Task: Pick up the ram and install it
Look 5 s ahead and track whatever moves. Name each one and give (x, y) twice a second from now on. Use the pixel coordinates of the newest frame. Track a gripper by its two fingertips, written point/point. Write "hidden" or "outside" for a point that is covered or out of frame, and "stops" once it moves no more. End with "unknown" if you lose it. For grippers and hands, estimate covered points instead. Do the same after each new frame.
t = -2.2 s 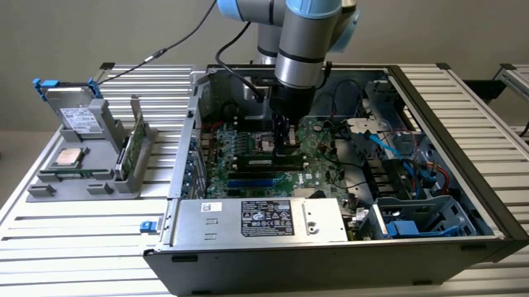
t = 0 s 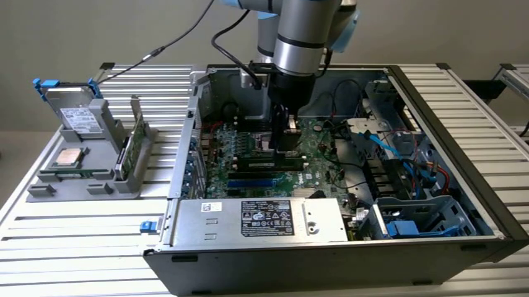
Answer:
gripper: (274, 147)/(277, 158) (274, 147)/(277, 156) (275, 150)/(276, 154) (275, 152)/(275, 152) (275, 152)/(275, 152) (275, 152)/(275, 152) (280, 152)/(280, 152) (287, 154)/(287, 154) stops

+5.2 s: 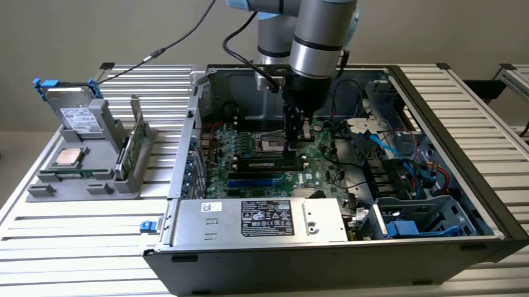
gripper: (289, 156)/(289, 156) (290, 157)/(290, 157) (290, 159)/(290, 159) (289, 160)/(289, 160) (289, 160)/(289, 160) (289, 160)/(289, 160) (289, 160)/(289, 160) (289, 160)/(289, 160) (288, 158)/(288, 158) (284, 158)/(284, 158) (278, 158)/(279, 159)

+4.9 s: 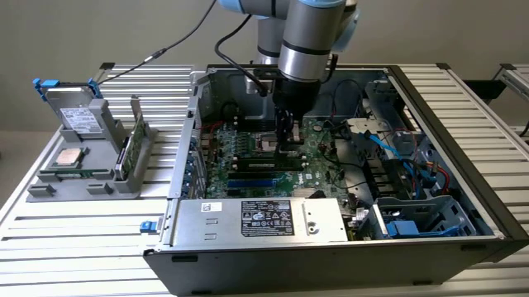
gripper: (280, 158)/(280, 159) (273, 158)/(273, 158) (269, 158)/(269, 158) (266, 158)/(266, 158) (265, 160)/(265, 160) (265, 161)/(265, 161) (265, 160)/(265, 160) (266, 155)/(266, 155) (270, 152)/(270, 152) (275, 151)/(275, 151) (281, 151)/(281, 151)

